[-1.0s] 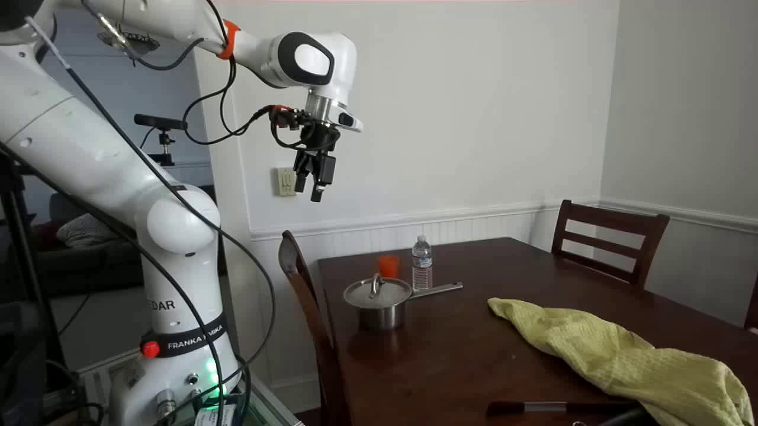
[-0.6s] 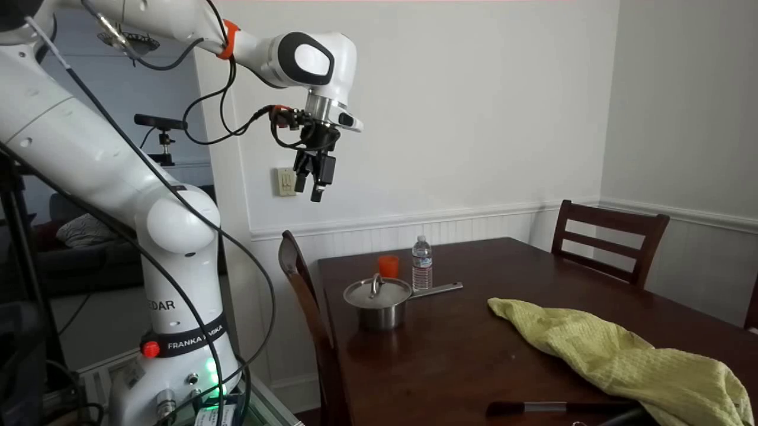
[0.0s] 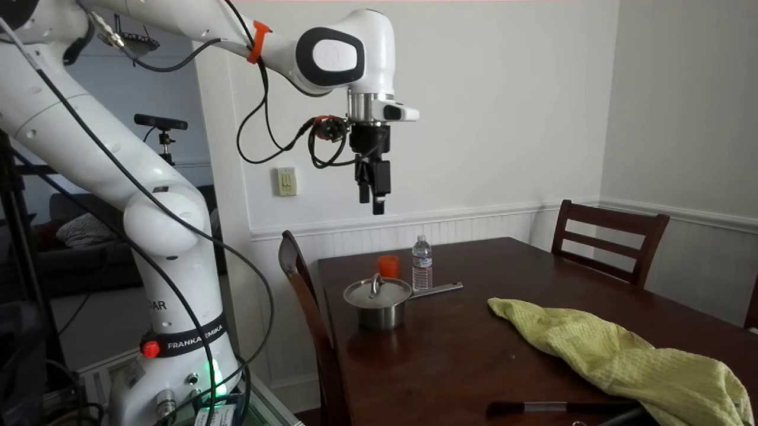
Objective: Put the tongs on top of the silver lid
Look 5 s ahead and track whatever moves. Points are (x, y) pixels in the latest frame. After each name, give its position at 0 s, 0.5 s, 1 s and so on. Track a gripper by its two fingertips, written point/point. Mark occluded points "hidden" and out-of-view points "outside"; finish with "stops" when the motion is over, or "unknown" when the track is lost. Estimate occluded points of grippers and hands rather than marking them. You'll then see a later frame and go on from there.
gripper: (378, 214)/(365, 204) (427, 272)/(418, 255) (458, 284)/(441, 266) (564, 323)/(528, 309) (574, 326)/(537, 311) (590, 363)/(539, 341) outside/(546, 399) outside/(559, 390) outside/(583, 420) outside/(575, 422) outside

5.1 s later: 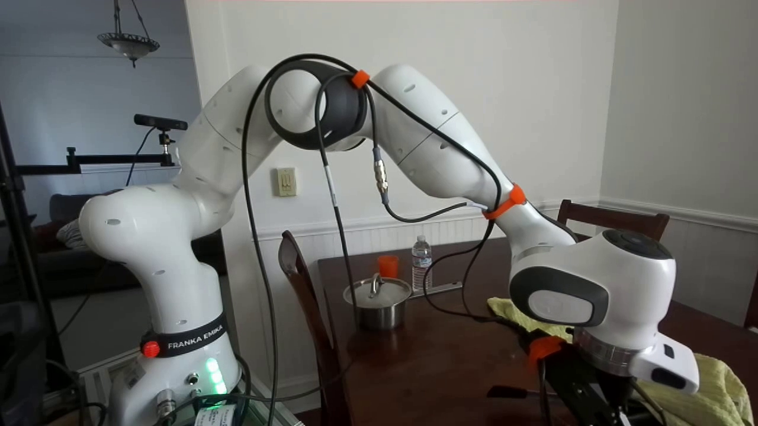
black-tipped metal tongs: (568, 408) (562, 399) (513, 375) (462, 349) (422, 325) (414, 304) (407, 283) (397, 270) (383, 269) (377, 270) (375, 272)
yellow towel: (630, 361) (628, 361) (587, 357) (544, 353) (512, 350) stops
gripper: outside (581, 425)/(578, 422) (508, 362)/(506, 360) (450, 325)/(448, 323) (425, 351)/(423, 349) (416, 318)/(413, 317) (411, 274)/(409, 274) (412, 276)/(410, 276) (390, 271)/(388, 271) (385, 273)/(383, 274) (386, 275)/(384, 275)

